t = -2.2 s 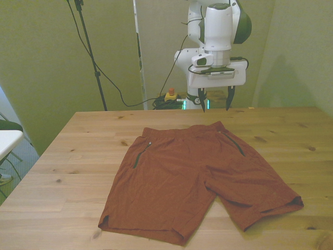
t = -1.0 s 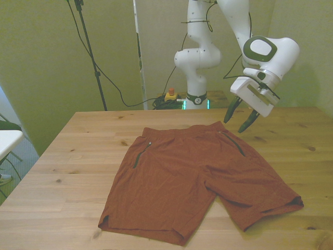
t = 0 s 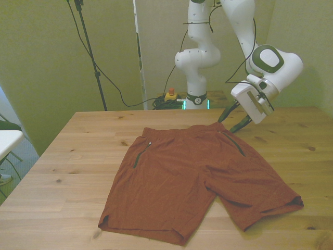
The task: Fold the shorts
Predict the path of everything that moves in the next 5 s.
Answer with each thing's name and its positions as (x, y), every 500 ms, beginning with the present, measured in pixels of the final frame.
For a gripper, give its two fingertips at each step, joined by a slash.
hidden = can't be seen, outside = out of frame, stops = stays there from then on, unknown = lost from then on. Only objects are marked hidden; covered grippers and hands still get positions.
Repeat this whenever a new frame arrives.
rust-brown shorts: (190, 180) (190, 180) (190, 180) (191, 180) (191, 180) (189, 178) (183, 174) (180, 173) (175, 173) (169, 177) (165, 180)
gripper: (221, 121)/(230, 131) (216, 119)/(225, 130) (216, 121)/(223, 130) (217, 124)/(221, 129) (222, 128)/(223, 129) (222, 122)/(222, 122) (192, 106)/(192, 106) (177, 109)/(177, 109) (167, 104)/(167, 104) (144, 127)/(144, 127) (139, 136)/(141, 135)

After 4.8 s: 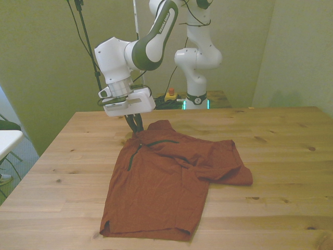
gripper: (140, 134)/(140, 134) (134, 132)/(143, 132) (164, 119)/(181, 125) (207, 132)/(221, 141) (219, 128)/(229, 136) (219, 132)/(229, 139) (215, 140)/(227, 148) (213, 144)/(226, 152) (217, 148)/(227, 153) (221, 152)/(225, 154) (222, 154)/(222, 154)

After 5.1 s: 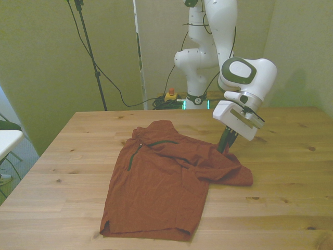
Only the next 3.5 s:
rust-brown shorts: (164, 180) (162, 179) (158, 182) (153, 185) (148, 189) stops
gripper: (220, 153)/(220, 153) (193, 137)/(193, 137) (153, 147)/(153, 147) (116, 161)/(116, 161) (101, 170)/(101, 170) (83, 164)/(94, 168) (147, 141)/(168, 142) (207, 121)/(231, 121)

